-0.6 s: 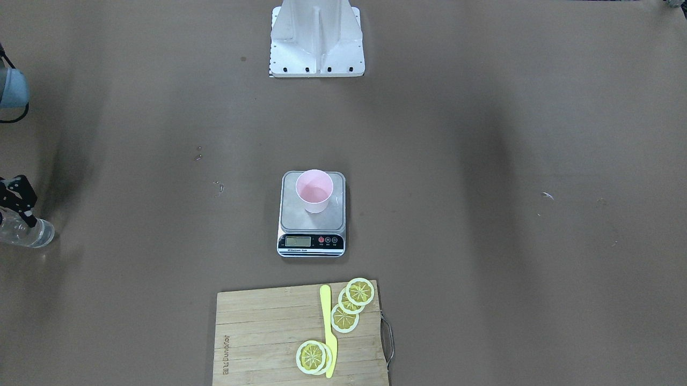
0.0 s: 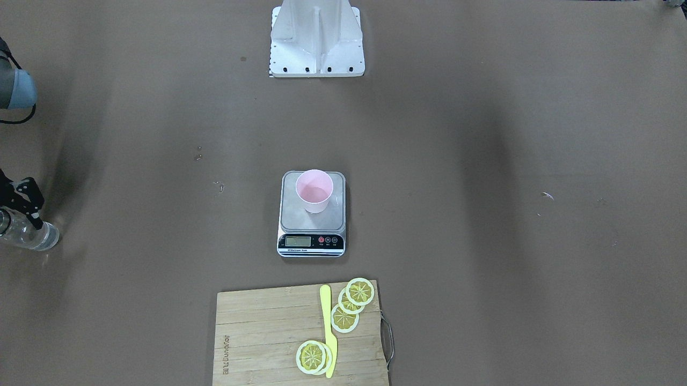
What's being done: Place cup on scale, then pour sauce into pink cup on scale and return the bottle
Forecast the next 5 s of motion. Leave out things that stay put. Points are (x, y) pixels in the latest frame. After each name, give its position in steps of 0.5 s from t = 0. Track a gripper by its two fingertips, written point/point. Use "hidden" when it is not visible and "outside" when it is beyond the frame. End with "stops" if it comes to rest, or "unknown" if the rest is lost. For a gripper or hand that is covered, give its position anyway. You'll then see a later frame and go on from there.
robot's right gripper: (38, 228)/(4, 238) (41, 229)/(7, 238) (41, 229)/(6, 239) (45, 224)/outside (42, 220)/outside (34, 211)/outside (23, 191)/outside outside outside outside outside

